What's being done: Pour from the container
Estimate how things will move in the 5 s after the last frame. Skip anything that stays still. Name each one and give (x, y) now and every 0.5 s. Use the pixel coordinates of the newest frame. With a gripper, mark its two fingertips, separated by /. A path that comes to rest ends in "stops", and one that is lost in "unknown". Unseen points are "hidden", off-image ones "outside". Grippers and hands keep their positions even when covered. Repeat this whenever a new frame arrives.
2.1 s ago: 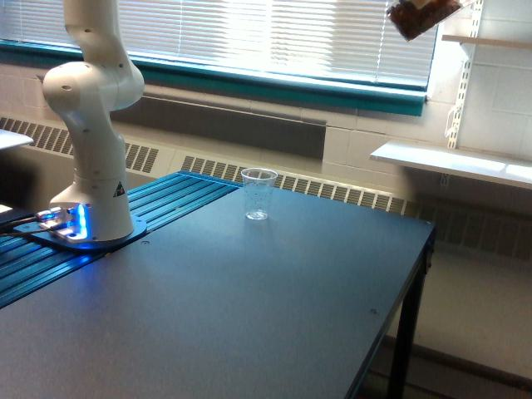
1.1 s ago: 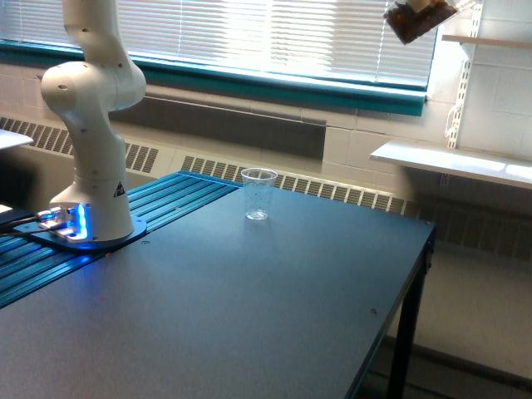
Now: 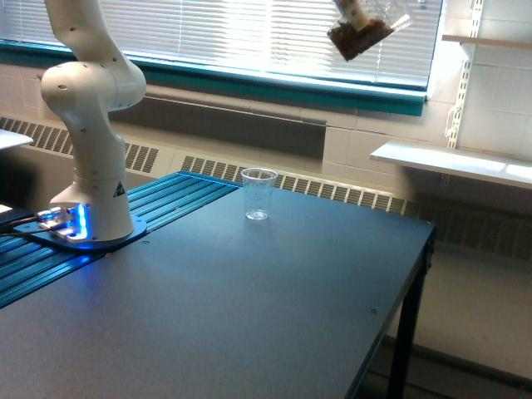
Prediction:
clear plastic cup: (371, 22) (353, 37) (334, 51) (315, 62) (312, 71) (314, 75) (303, 78) (276, 86) (266, 93) (263, 94) (260, 96)
dark red beans: (357, 38) (340, 54) (322, 68) (305, 79) (303, 86) (306, 89) (295, 91) (267, 97) (256, 104) (253, 105) (250, 106)
gripper: (359, 33)/(360, 34) (345, 50)/(345, 50) (328, 61)/(327, 62) (309, 75)/(308, 76) (307, 79)/(306, 79) (313, 89)/(311, 90) (305, 80)/(303, 80) (272, 98)/(270, 98) (264, 100)/(263, 100) (261, 103)/(259, 103) (258, 103)/(257, 103)

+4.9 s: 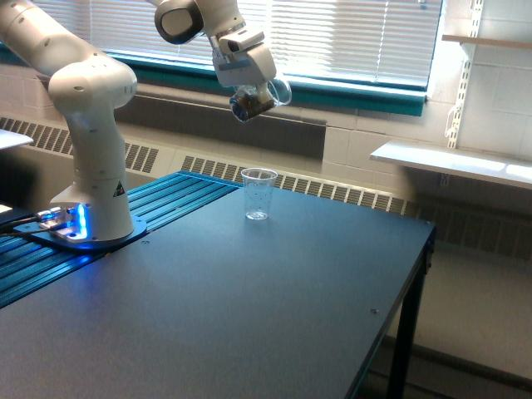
clear plastic cup: (260, 96) (257, 98) (253, 104) (250, 111) (246, 114) (242, 121) (239, 130) (236, 137) (231, 143) (229, 145) (226, 147)
dark red beans: (251, 106) (247, 108) (244, 115) (240, 122) (236, 124) (232, 130) (228, 137) (224, 144) (220, 149) (217, 151) (215, 153)
gripper: (259, 103)/(257, 103) (255, 105)/(254, 105) (252, 111)/(250, 111) (249, 119)/(247, 119) (245, 121)/(243, 121) (240, 128)/(238, 127) (237, 135)/(235, 135) (233, 144)/(231, 143) (229, 148)/(227, 148) (226, 149)/(224, 149) (224, 151)/(222, 151)

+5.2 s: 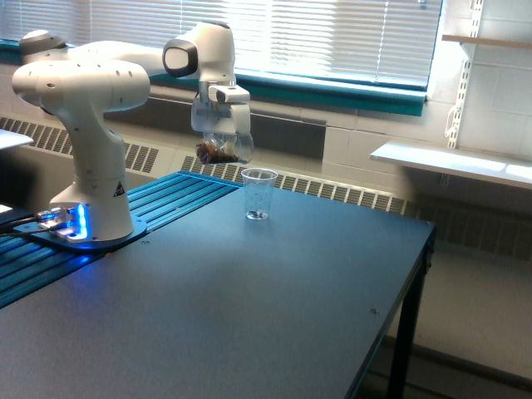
clear plastic cup: (225, 148) (225, 150) (226, 150) (232, 147) (238, 146) stops
dark red beans: (214, 154) (214, 156) (217, 156) (223, 155) (230, 158) (235, 168) (239, 177) (244, 186) (247, 194) (250, 198) (252, 202)
gripper: (223, 153)/(221, 152) (223, 154)/(221, 154) (224, 155)/(222, 155) (230, 152)/(228, 152) (237, 151)/(235, 151) stops

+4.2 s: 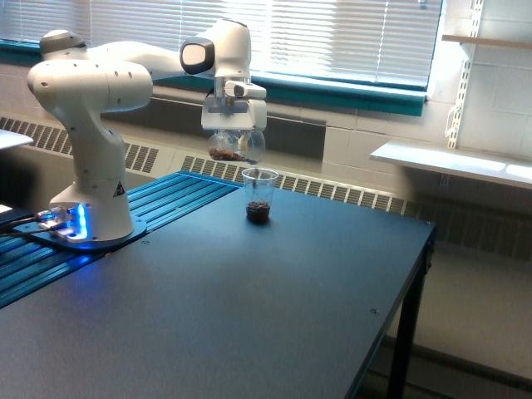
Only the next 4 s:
dark red beans: (249, 196) (251, 200) (253, 203) (256, 206) stops

